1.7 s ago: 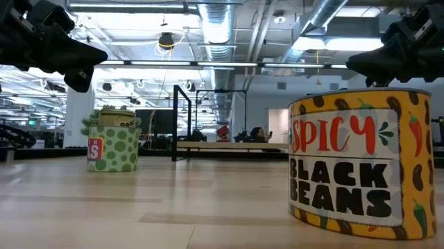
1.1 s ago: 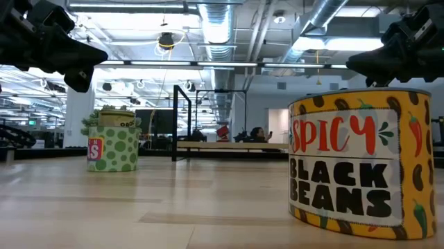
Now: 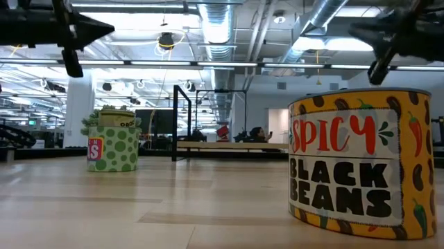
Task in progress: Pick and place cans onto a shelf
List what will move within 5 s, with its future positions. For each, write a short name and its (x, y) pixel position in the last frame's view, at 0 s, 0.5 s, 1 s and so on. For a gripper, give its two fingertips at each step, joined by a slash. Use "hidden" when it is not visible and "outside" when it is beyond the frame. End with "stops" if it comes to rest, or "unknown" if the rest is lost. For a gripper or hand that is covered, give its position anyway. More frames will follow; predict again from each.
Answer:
yellow and blue can with pink picture: (117, 137) (117, 137) (117, 137) (117, 137) (118, 137) (121, 137) (160, 102) (220, 98) (216, 119) (210, 124) (208, 124)
robot's left gripper: (114, 26)/(114, 26) (138, 4)/(138, 4) (126, 24)/(126, 23) (115, 89)/(107, 87) (118, 118)/(108, 120) (120, 117)/(119, 117) (152, 74)/(152, 74) (227, 70)/(227, 70) (214, 107)/(214, 107) (208, 108)/(208, 108) (208, 105)/(208, 106)
robot's right gripper: (351, 21)/(348, 29) outside/(343, 3) (332, 18)/(334, 21) (334, 29)/(336, 32) stops

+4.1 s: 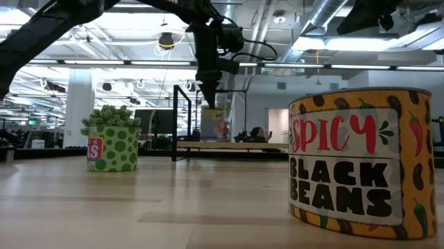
robot's left gripper: (212, 108)/(212, 108) (208, 108)/(208, 108) (210, 98)/(210, 99) (208, 53)/(210, 46) (188, 13)/(192, 1) outside outside outside outside outside outside
robot's right gripper: (336, 31)/(338, 34) (336, 31)/(338, 34) (337, 32)/(339, 35) (342, 39)/(344, 41) (358, 55)/(359, 58) (373, 81)/(374, 84) (357, 67)/(358, 72) (357, 71)/(358, 76) stops

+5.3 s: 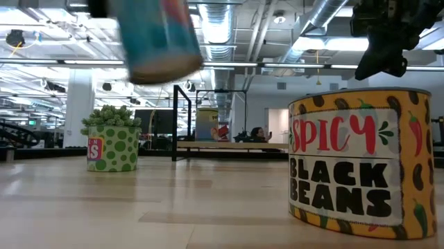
blue tomato can: (157, 29) (207, 68) (219, 98) (205, 118) (206, 118) (206, 120) stops
robot's left gripper: (144, 6)/(144, 6) (213, 55)/(213, 55) (215, 88)/(215, 88) (204, 99)/(204, 99) (204, 99)/(204, 99) (205, 101)/(205, 101) (205, 102)/(206, 101) (213, 58)/(214, 55) (163, 63)/(161, 61) (126, 53)/(125, 50) (119, 60)/(118, 58)
robot's right gripper: (356, 73)/(357, 78) (356, 72)/(357, 77) (357, 73)/(357, 78) (356, 72)/(357, 77) (356, 72)/(357, 77) (356, 72)/(357, 77) (356, 72)/(357, 77) (373, 71)/(372, 76) (407, 47)/(401, 54) outside outside

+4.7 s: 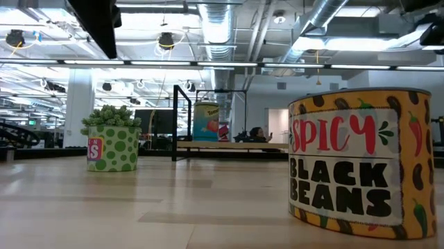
yellow and blue carrots can: hidden hidden (443, 134) (391, 98) (316, 55) (287, 79) (259, 102) (243, 117) (244, 119) (245, 121) (246, 122)
robot's left gripper: (114, 60)/(113, 57) (119, 61)/(118, 58) (122, 60)/(121, 58) (122, 61)/(121, 58) (130, 59)/(131, 58) (139, 60)/(141, 59) (141, 63)/(144, 62) stops
robot's right gripper: outside outside outside (424, 74)/(423, 74) (312, 44)/(312, 44) (265, 88)/(265, 88) (250, 100)/(250, 100) (244, 97)/(245, 98) (244, 97)/(244, 98) (248, 108)/(249, 109) (246, 98)/(247, 99)

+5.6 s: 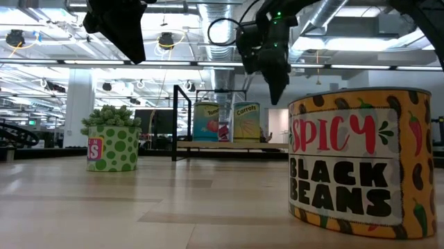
robot's left gripper: (140, 64)/(143, 63) (140, 64)/(143, 63) (140, 64)/(143, 63) (140, 64)/(143, 63) (140, 64)/(143, 63) (141, 63)/(144, 62) (141, 63)/(144, 62) (140, 64)/(143, 63) (134, 67)/(137, 66) (104, 114)/(105, 113) (118, 116)/(122, 113)
robot's right gripper: (276, 104)/(276, 104) (264, 113)/(264, 113) (257, 113)/(257, 113) (254, 112)/(255, 112) (259, 96)/(259, 96) (257, 110)/(258, 110) (253, 109)/(254, 109) (275, 100)/(275, 101) (306, 31)/(307, 32) (379, 9)/(380, 12) (425, 68)/(427, 69)

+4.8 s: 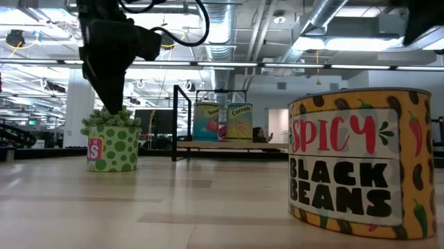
green dotted peas can: (112, 149) (112, 149) (113, 149) (145, 149) (221, 110) (274, 109) (289, 149) (287, 151) stops
robot's left gripper: (115, 115)/(118, 112) (117, 116)/(121, 114) (110, 142)/(113, 143) (129, 146)/(129, 146) (222, 98)/(222, 98) (271, 101)/(271, 101) (283, 136)/(283, 136) (284, 129)/(288, 127) (296, 84)/(301, 77) (329, 47)/(338, 32) (348, 51)/(361, 35)
robot's right gripper: (407, 46)/(409, 48) (432, 73)/(434, 74) (433, 73)/(434, 74) (433, 73)/(435, 74) (432, 73)/(434, 74) (432, 73)/(434, 74) (431, 72)/(433, 74) (429, 71)/(431, 72) outside outside outside

